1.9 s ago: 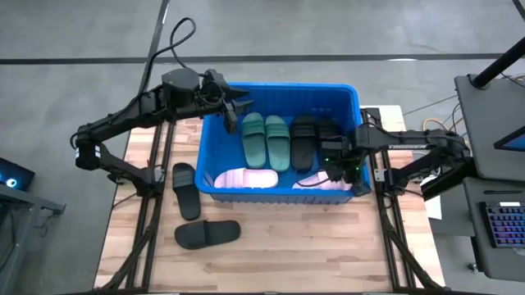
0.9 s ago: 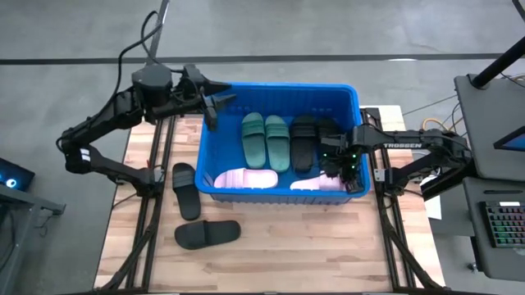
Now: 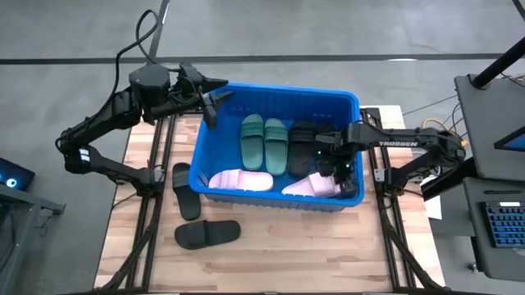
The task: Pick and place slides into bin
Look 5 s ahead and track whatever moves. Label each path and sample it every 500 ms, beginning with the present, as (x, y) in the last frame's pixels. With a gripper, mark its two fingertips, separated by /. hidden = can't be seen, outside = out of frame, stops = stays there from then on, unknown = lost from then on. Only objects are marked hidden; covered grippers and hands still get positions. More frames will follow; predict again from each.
robot's left gripper: (223, 82)/(228, 91) (222, 81)/(227, 90) (221, 83)/(226, 91) (221, 82)/(226, 90) (221, 82)/(226, 90) (220, 80)/(225, 89) (205, 60)/(212, 70) (193, 69)/(198, 77) (205, 64)/(213, 67) (211, 69)/(217, 72) (192, 93)/(198, 96)
robot's right gripper: (335, 185)/(335, 185) (327, 181)/(326, 179) (324, 190)/(324, 190) (320, 193)/(320, 193) (318, 182)/(318, 182) (304, 138)/(304, 138) (318, 82)/(318, 82) (342, 69)/(342, 68) (343, 53)/(348, 48) (345, 39)/(350, 35) (333, 50)/(336, 47)

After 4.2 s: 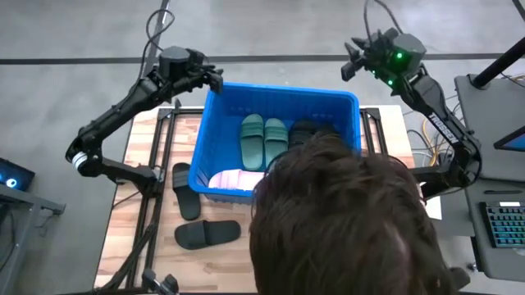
robot's left gripper: (212, 67)/(219, 70) (206, 77)/(213, 80) (185, 105)/(191, 109) (175, 130)/(180, 134) (163, 144)/(167, 147) (182, 116)/(182, 121) (221, 100)/(222, 107) (198, 142)/(198, 147) (176, 167)/(180, 168) (171, 190)/(176, 191) (169, 204)/(175, 207)
robot's right gripper: (345, 44)/(351, 40) (340, 44)/(344, 41) (332, 51)/(335, 48) (326, 55)/(330, 52) (326, 56)/(330, 53) (326, 57)/(329, 55) (326, 64)/(329, 62) (327, 66)/(329, 64) (325, 73)/(327, 71) stops

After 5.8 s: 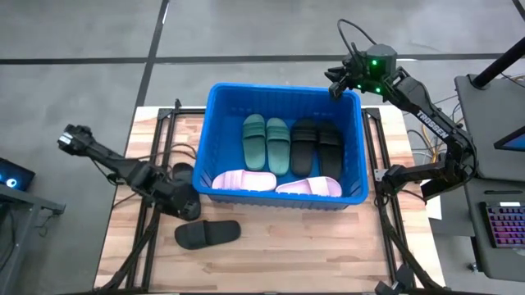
black slide sandal: (208, 234) (208, 234) (208, 234) (208, 234) (211, 231) (215, 227) (213, 228) (206, 236) (203, 237) (208, 214) (217, 166)
robot's left gripper: (179, 217)/(188, 220) (177, 228)/(187, 230) (186, 235)/(196, 238) (184, 244)/(194, 247) (191, 241)/(199, 244) (201, 239)/(202, 240) (201, 241)/(201, 241) (191, 245)/(191, 245) (174, 250)/(174, 250) (184, 228)/(184, 228) (196, 178)/(196, 178)

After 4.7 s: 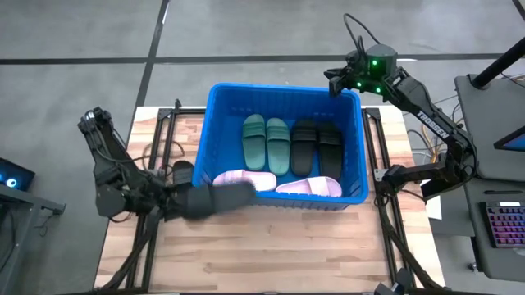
black slide sandal: (212, 200) (221, 143) (239, 104) (254, 107) (253, 124) (234, 138) (228, 138) (228, 141) (227, 143) (229, 147) (229, 147)
robot's left gripper: (191, 211)/(191, 211) (208, 165)/(208, 165) (239, 125)/(239, 125) (257, 118)/(257, 118) (259, 131)/(259, 131) (243, 142)/(243, 142) (237, 142)/(237, 142) (238, 148)/(238, 148) (237, 145)/(237, 145) (234, 157)/(245, 153) (240, 153)/(253, 150)

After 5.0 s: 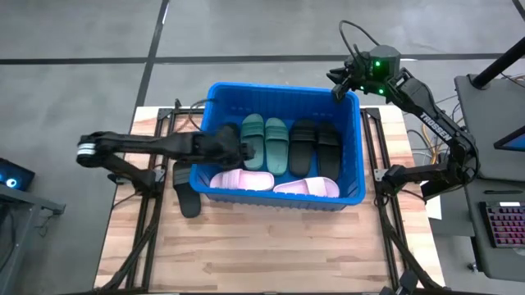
robot's left gripper: (240, 153)/(253, 150) (237, 149)/(248, 145) (247, 155)/(254, 153) (242, 157)/(243, 157) (238, 166)/(238, 166) (232, 162)/(232, 162) (244, 148)/(244, 148) (266, 123)/(266, 123) (243, 113)/(243, 120) (193, 140)/(194, 150) (162, 148)/(167, 157)
robot's right gripper: (327, 74)/(329, 72) (327, 74)/(329, 72) (327, 74)/(329, 72) (327, 74)/(329, 72) (327, 74)/(329, 72) (327, 74)/(329, 72) (327, 74)/(329, 72) (327, 74)/(328, 72) (325, 98)/(324, 94) (339, 98)/(340, 94) (329, 111)/(330, 108)

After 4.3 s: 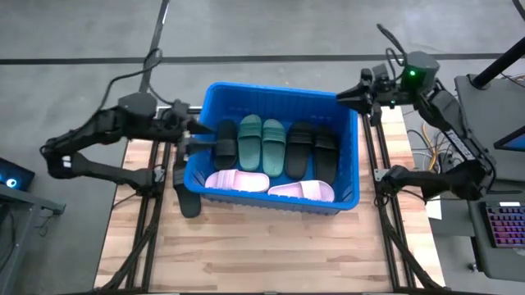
robot's left gripper: (214, 130)/(214, 142) (178, 146)/(181, 155) (165, 153)/(171, 162) (170, 168)/(175, 176) (184, 176)/(186, 185) (181, 174)/(184, 184) (182, 178)/(186, 188) (187, 179)/(192, 189) (185, 183)/(190, 193) (176, 180)/(180, 191) (172, 186)/(175, 193)
robot's right gripper: (337, 102)/(336, 97) (334, 105)/(334, 101) (323, 111)/(323, 108) stops

